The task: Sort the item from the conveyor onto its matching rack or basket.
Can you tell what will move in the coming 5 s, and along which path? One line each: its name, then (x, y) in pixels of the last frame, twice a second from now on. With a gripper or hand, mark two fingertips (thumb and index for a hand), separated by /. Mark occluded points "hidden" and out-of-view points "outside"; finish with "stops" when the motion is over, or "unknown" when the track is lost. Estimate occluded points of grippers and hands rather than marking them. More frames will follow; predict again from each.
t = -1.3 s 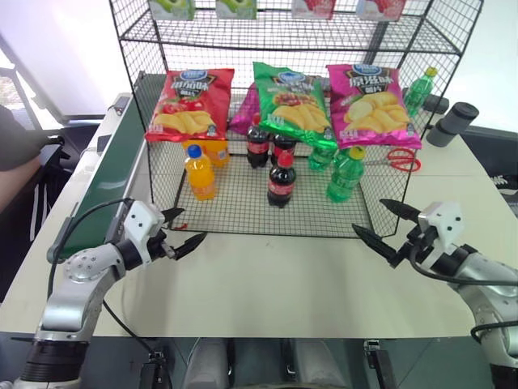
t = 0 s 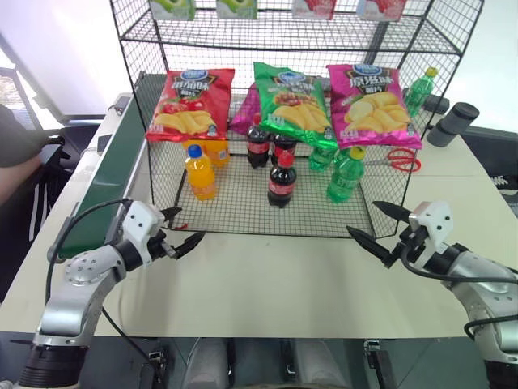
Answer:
cola bottle with red cap: (281, 180) (281, 180) (281, 180) (235, 178) (115, 108) (106, 62) (139, 69) (135, 80) (126, 91) (116, 109) (106, 127)
left gripper: (182, 208)/(206, 232) (181, 203)/(206, 225) (181, 201)/(206, 222) (180, 201)/(206, 222) (159, 201)/(188, 217) (118, 195)/(153, 202) (90, 192)/(129, 194) (84, 190)/(125, 191) (88, 185)/(129, 185) (83, 185)/(124, 185) (78, 185)/(119, 184)
right gripper: (346, 226)/(372, 202) (341, 223)/(368, 199) (336, 222)/(363, 200) (325, 218)/(352, 195) (314, 208)/(340, 184) (313, 196)/(340, 174) (314, 193)/(341, 173) (310, 196)/(336, 175) stops
human hand: outside (231, 166)/(249, 186) (262, 157)/(277, 170) (209, 148)/(230, 142) (77, 78)/(101, 69) (81, 33)/(99, 28) outside outside outside outside outside

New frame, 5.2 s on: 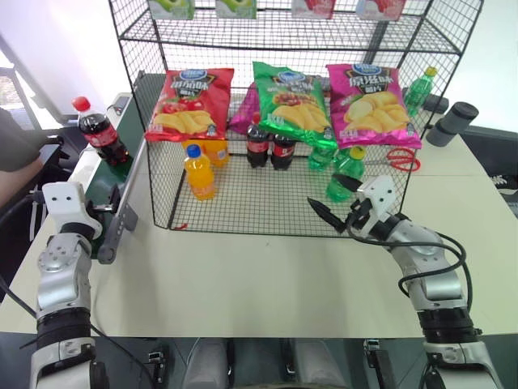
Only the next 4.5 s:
cola bottle with red cap: (102, 135) (91, 157) (78, 183) (70, 147) (221, 182) (279, 207) (281, 210) (288, 189) (283, 183) (282, 182)
left gripper: (76, 185)/(117, 184) (74, 186)/(112, 184) (71, 186)/(107, 185) (68, 159)/(106, 156) (220, 190)/(241, 210) (280, 210)/(287, 239) (283, 200)/(293, 240) (218, 201)/(240, 224) (219, 197)/(243, 219) (221, 196)/(246, 219)
right gripper: (307, 197)/(333, 173) (303, 210)/(325, 184) (298, 225)/(316, 197) (288, 237)/(305, 206) (279, 219)/(295, 187) (264, 222)/(279, 188) (266, 220)/(282, 192) (273, 190)/(296, 178) (269, 180)/(296, 167) (270, 176)/(300, 161)

